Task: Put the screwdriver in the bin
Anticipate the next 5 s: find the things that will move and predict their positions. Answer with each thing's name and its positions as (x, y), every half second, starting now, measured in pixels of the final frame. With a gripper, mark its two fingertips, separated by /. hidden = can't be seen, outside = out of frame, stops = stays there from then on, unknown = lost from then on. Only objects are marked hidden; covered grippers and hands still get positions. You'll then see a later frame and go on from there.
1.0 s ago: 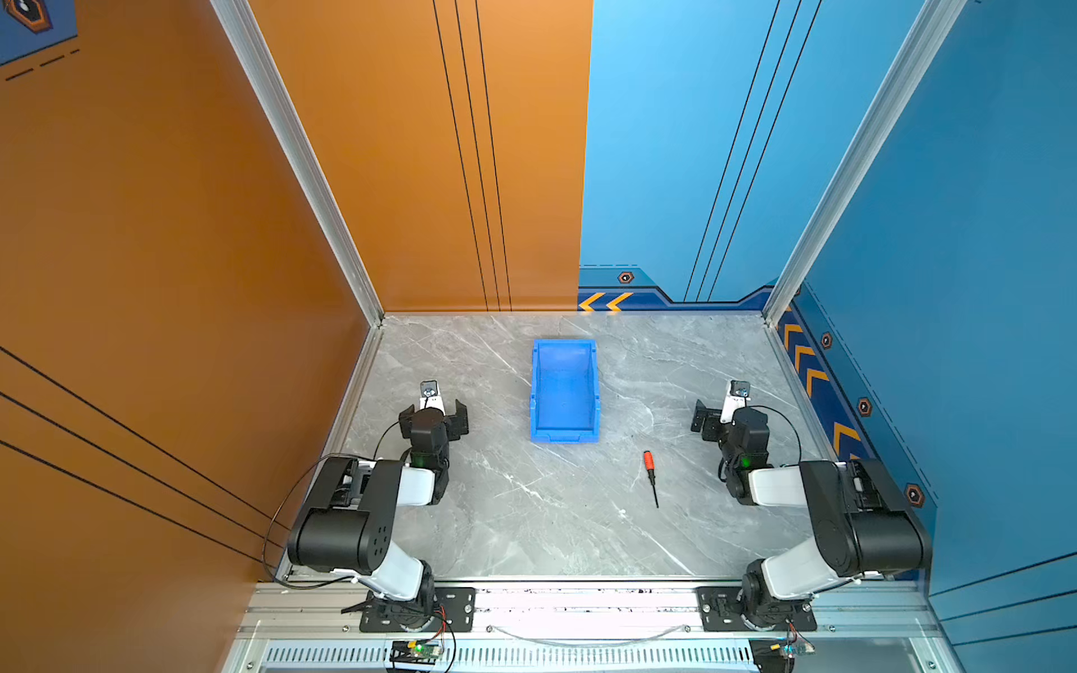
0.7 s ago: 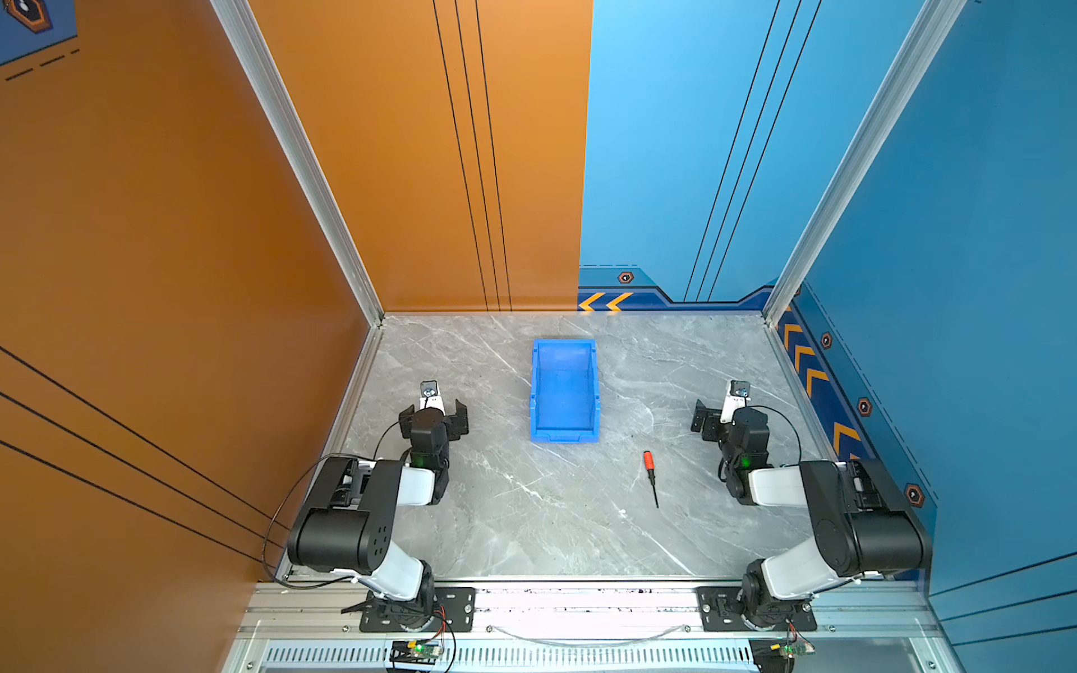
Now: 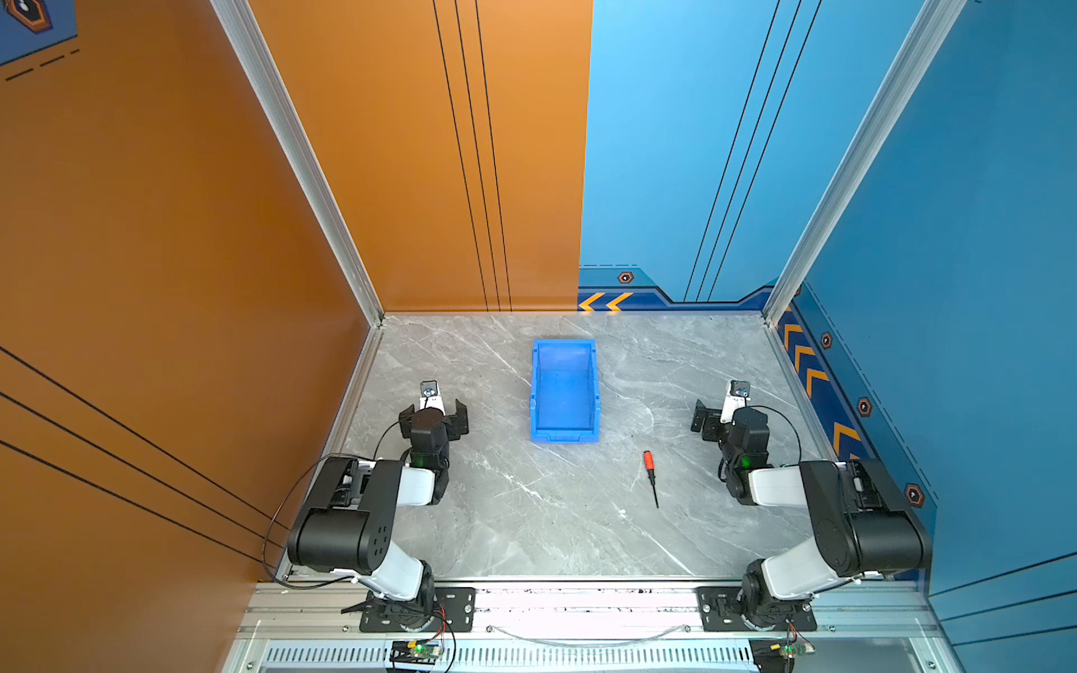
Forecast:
red-handled screwdriver: (651, 474) (651, 474) (651, 474) (651, 474) (651, 474) (651, 474) (649, 472) (635, 461) (593, 426) (557, 395) (557, 384)
left gripper: (411, 405)/(458, 400) (413, 403)/(459, 398) (436, 402)/(478, 401) (513, 441)/(547, 444) (544, 473)/(578, 477) (541, 472)/(572, 476) (533, 468)/(563, 470) (508, 453)/(536, 448) (494, 446)/(519, 438) (488, 451)/(511, 443) (488, 453)/(510, 444)
right gripper: (698, 400)/(735, 407) (694, 396)/(729, 402) (680, 398)/(710, 402) (649, 434)/(674, 436) (633, 450)/(658, 450) (636, 455)/(657, 455) (637, 456)/(654, 456) (623, 446)/(641, 445) (583, 414)/(600, 412) (547, 387)/(564, 385) (549, 374)/(565, 374)

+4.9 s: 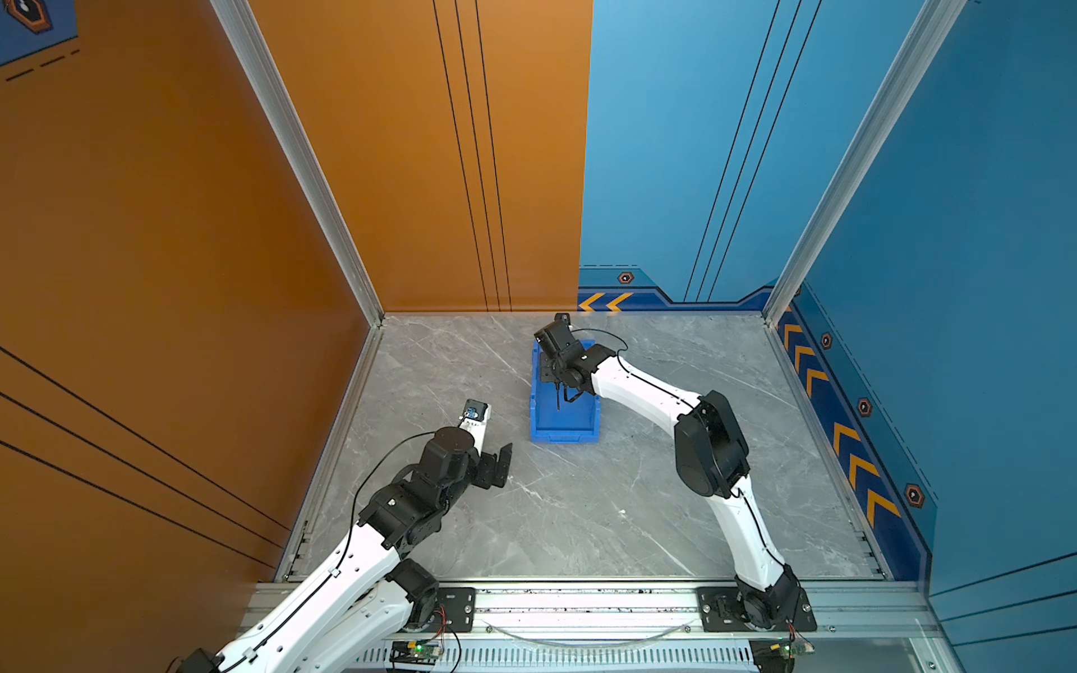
left gripper: (488, 453)/(510, 444) (488, 453)/(512, 444) (487, 453)/(510, 444) (485, 453)/(509, 443) (470, 448)/(498, 440) (439, 437)/(475, 432) (428, 427)/(468, 423) (418, 418)/(462, 414) (414, 411)/(460, 408) (415, 406)/(462, 403) (416, 402)/(463, 399)
right gripper: (549, 372)/(565, 372) (549, 384)/(565, 384) (547, 382)/(567, 382) (546, 381)/(569, 381) (575, 386)/(601, 387) (639, 400)/(666, 402) (662, 405)/(692, 409) (684, 410)/(717, 416) (695, 408)/(729, 416) (698, 402)/(733, 410) (700, 397)/(735, 405)

